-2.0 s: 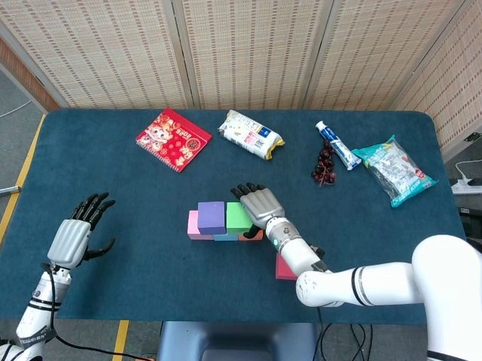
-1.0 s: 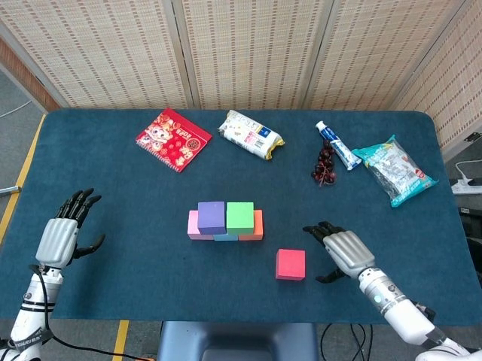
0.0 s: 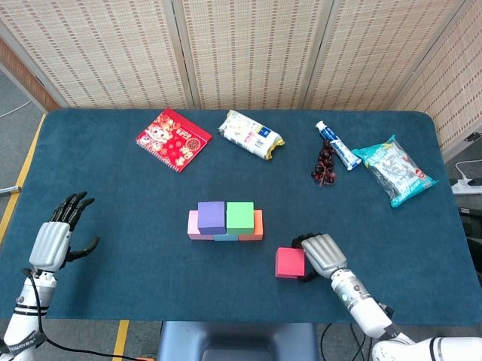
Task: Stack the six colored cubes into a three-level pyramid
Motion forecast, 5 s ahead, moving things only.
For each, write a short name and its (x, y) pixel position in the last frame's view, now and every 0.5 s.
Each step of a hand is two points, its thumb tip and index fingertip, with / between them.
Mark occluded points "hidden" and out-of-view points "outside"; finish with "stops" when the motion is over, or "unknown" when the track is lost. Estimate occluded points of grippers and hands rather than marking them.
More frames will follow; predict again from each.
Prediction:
red cube: (290, 262) (285, 247) (246, 220) (224, 211) stops
left robot hand: (99, 238)/(94, 199) (104, 239)/(102, 201) (108, 241)/(107, 203) (107, 242)/(105, 205) (105, 244)/(103, 206) (107, 244)/(104, 206) (106, 244)/(104, 207) (106, 245)/(103, 207) (106, 245)/(103, 206) (109, 244)/(107, 207) (123, 251)/(128, 216)
right robot hand: (298, 278)/(292, 245) (296, 262)/(286, 227) (260, 233)/(245, 196) (235, 223)/(222, 188) (235, 217)/(224, 183) (236, 219)/(227, 184) (235, 222)/(228, 186) (234, 222)/(227, 187) (235, 223)/(221, 177) (241, 225)/(224, 174) (276, 220)/(266, 170)

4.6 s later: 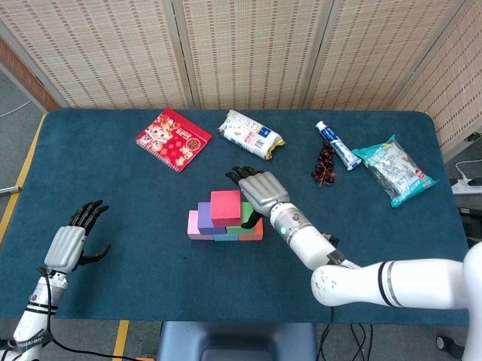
left robot hand: (110, 244)/(108, 207) (126, 253)/(133, 218) (162, 258)/(163, 229) (175, 259)/(178, 229) (186, 260)/(187, 229) (189, 259)/(189, 227) (185, 258)/(188, 228) (189, 255)/(189, 225) (187, 253)/(187, 222) (177, 249)/(179, 218) (185, 250)/(189, 218)
right robot hand: (242, 226)/(225, 174) (285, 219)/(276, 168) (273, 224)/(261, 180) (265, 224)/(254, 180) (264, 223)/(251, 180) (264, 224)/(249, 180) (264, 223)/(253, 179) (263, 221)/(250, 178) (264, 221)/(251, 177) (268, 219)/(256, 173) (258, 217)/(248, 171)

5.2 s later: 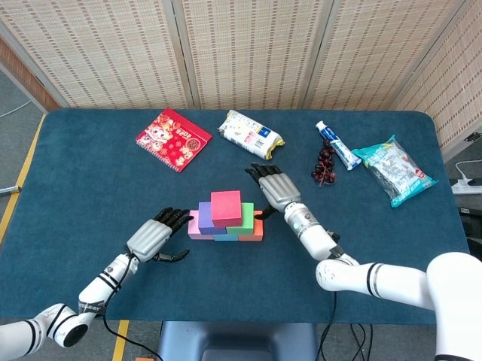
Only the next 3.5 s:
left robot hand: (189, 250)/(194, 217) (193, 250)/(198, 218) (195, 250)/(199, 218) (196, 249)/(199, 216) (197, 248)/(199, 215) (193, 247)/(196, 215) (166, 241)/(168, 205) (95, 243)/(91, 202)
right robot hand: (255, 217)/(245, 170) (253, 217)/(243, 171) (253, 217)/(243, 171) (252, 216)/(242, 170) (252, 216)/(241, 171) (258, 216)/(246, 170) (278, 215)/(266, 163) (341, 223)/(345, 165)

